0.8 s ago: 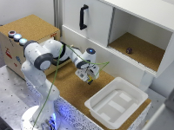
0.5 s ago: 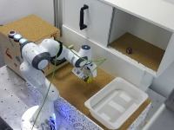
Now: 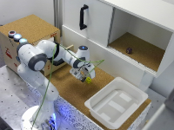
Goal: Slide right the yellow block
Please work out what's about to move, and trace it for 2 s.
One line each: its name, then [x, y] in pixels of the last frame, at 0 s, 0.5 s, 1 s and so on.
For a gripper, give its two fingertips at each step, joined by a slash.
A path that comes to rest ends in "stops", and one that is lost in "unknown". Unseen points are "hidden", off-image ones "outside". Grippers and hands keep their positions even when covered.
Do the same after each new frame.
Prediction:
yellow block: [88, 80] [89, 81] [91, 83] [93, 85] [95, 86]
gripper: [87, 76]/[87, 76] [88, 76]/[88, 76] [90, 78]/[89, 78] [92, 80]/[92, 80] [94, 81]/[94, 81]

